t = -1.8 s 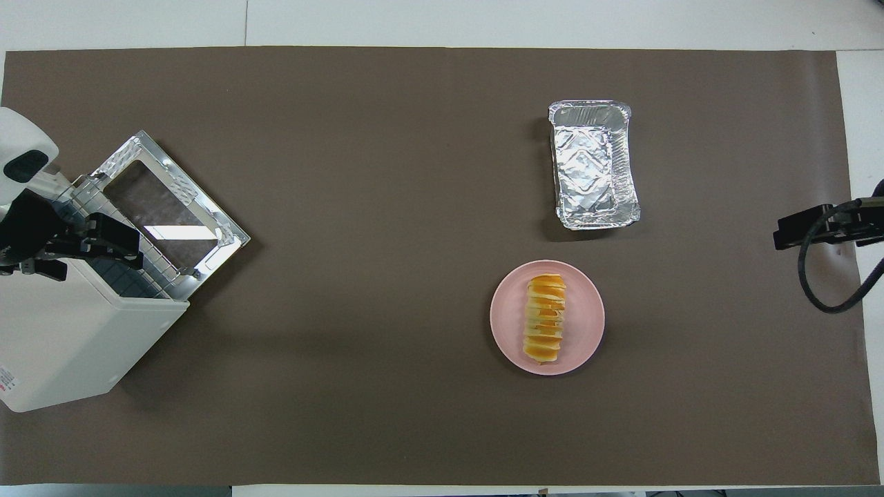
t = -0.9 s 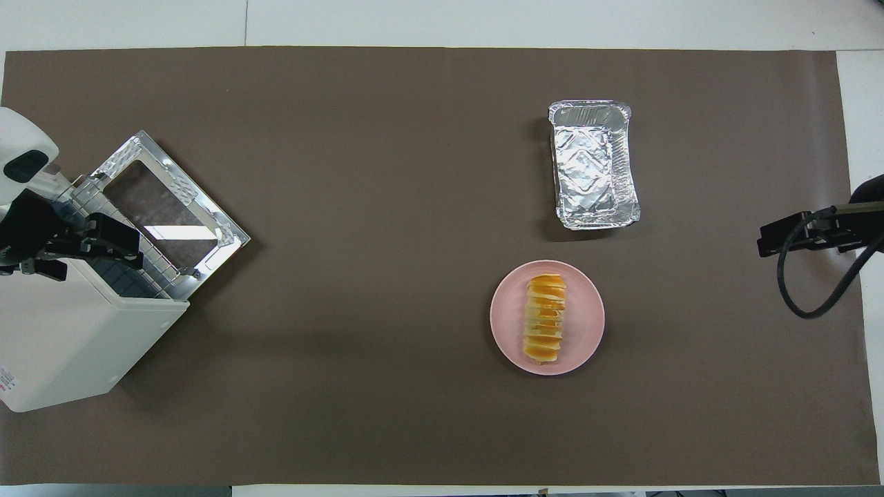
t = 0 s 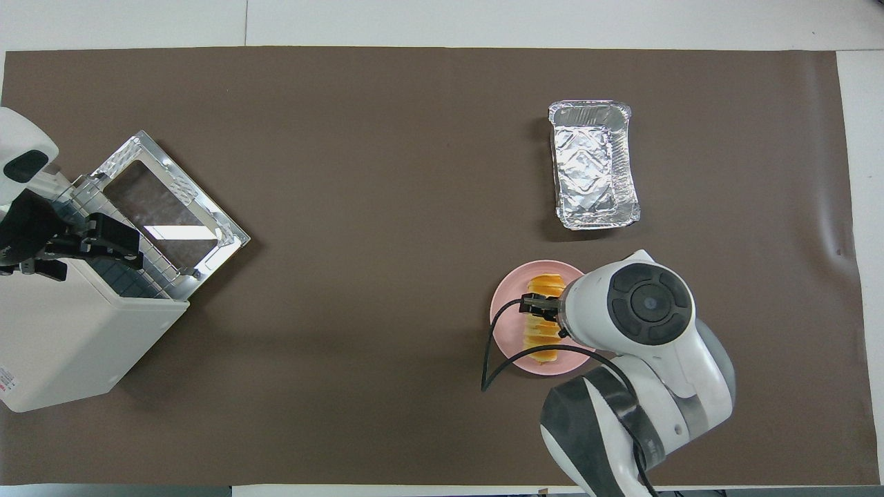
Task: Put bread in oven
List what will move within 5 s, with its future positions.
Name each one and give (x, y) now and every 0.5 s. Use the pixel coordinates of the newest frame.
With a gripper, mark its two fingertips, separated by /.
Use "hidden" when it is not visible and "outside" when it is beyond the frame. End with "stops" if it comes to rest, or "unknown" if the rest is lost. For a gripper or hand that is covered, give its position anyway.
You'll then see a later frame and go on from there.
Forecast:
sliced yellow bread loaf: (544, 318) (544, 318) (544, 318) (544, 307) (572, 235) (592, 166) (588, 154) (581, 150) stops
robot's right gripper: (593, 319)/(538, 308) (577, 318)/(528, 306) (566, 315)/(525, 304) (550, 301)/(538, 298) (584, 227)/(572, 225) (598, 164)/(586, 162) (594, 147)/(583, 146) (588, 145)/(576, 143) (609, 145)/(564, 140) (647, 142)/(596, 140) (655, 150)/(607, 152)

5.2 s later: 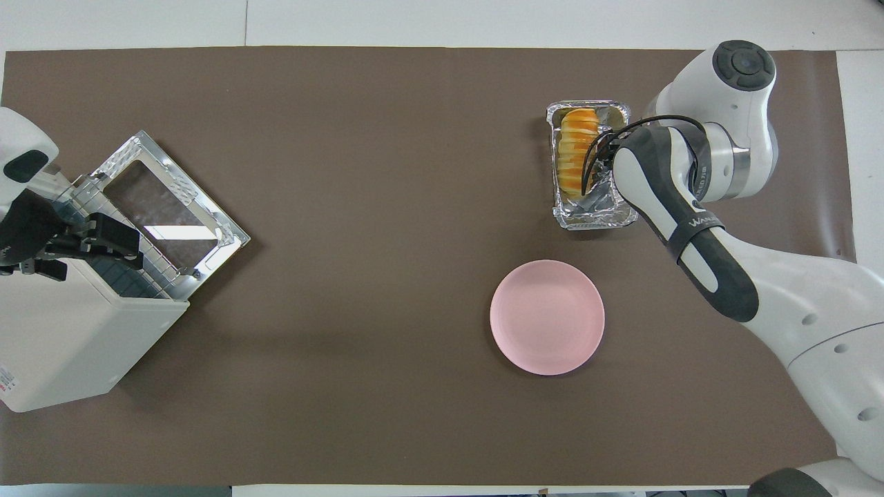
sliced yellow bread loaf: (576, 152) (583, 152) (576, 160) (483, 172) (389, 201) (372, 216) stops
aluminium foil tray: (591, 164) (597, 166) (590, 171) (492, 185) (393, 217) (378, 232) stops
robot's left gripper: (134, 260)/(61, 271) (134, 260)/(61, 271) (134, 260)/(61, 271) (134, 260)/(61, 271) (134, 260)/(61, 271) (134, 260)/(61, 271) (134, 260)/(61, 271) (152, 232)/(81, 241) (308, 208)/(246, 209) (438, 248)/(386, 247) (447, 251)/(403, 252)
robot's right gripper: (647, 157)/(607, 159) (623, 157)/(622, 157) (623, 156)/(622, 156) (528, 175)/(527, 175) (427, 207)/(426, 207) (418, 224)/(417, 224) (429, 225)/(406, 221) (528, 185)/(475, 170) (724, 154)/(665, 155) (819, 169)/(754, 175) (848, 223)/(776, 232)

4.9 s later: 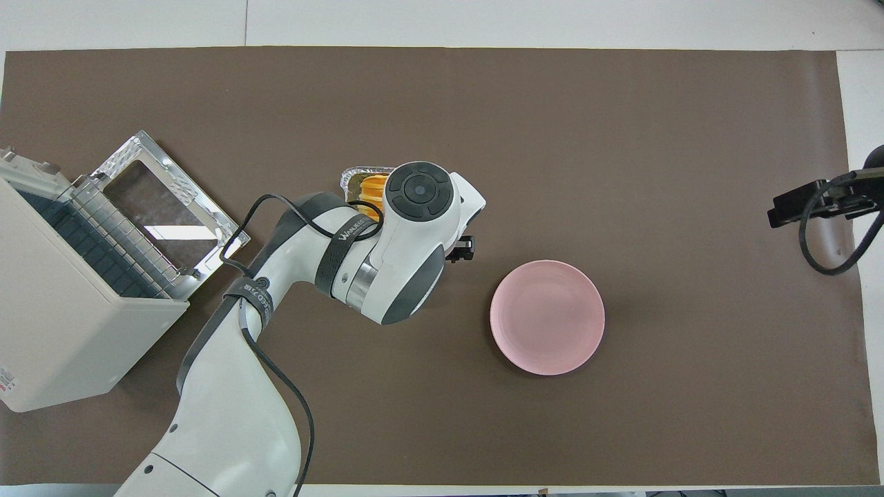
sliced yellow bread loaf: (376, 217) (376, 217) (371, 217) (336, 205) (201, 194) (139, 200) (111, 218) (89, 237) (87, 244) stops
aluminium foil tray: (381, 233) (381, 233) (380, 232) (345, 219) (209, 206) (148, 211) (122, 222) (102, 234) (99, 240) stops
robot's left gripper: (452, 255)/(405, 254) (443, 245)/(407, 246) (429, 242)/(419, 243) (392, 229)/(391, 229) (244, 183)/(243, 183) (194, 187)/(193, 188) (150, 199)/(149, 200) (135, 218)/(134, 219) (134, 230)/(133, 230) (133, 238)/(132, 239) (151, 220)/(117, 241)

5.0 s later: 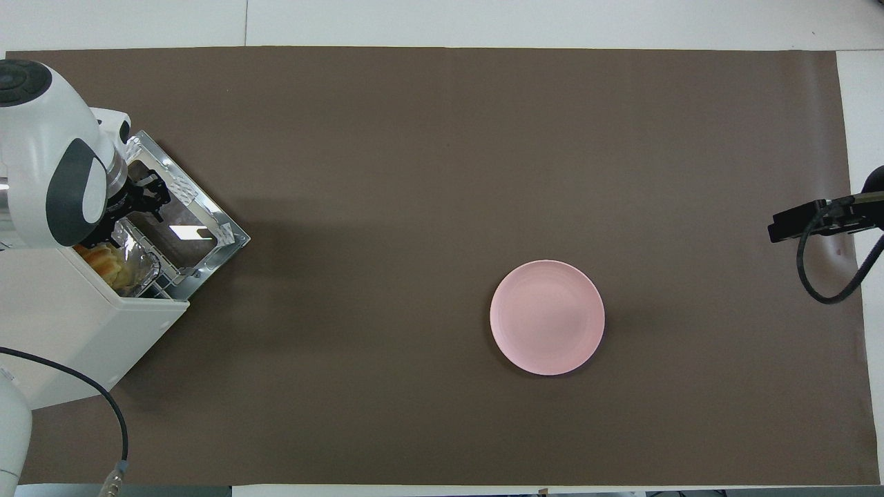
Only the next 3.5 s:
robot's left gripper: (152, 219)/(116, 241) (156, 189)/(98, 215) (135, 210)/(65, 221) (135, 243)/(63, 247) (134, 261)/(60, 264) (133, 260)/(58, 262) (144, 262)/(70, 262) (143, 250)/(69, 251)

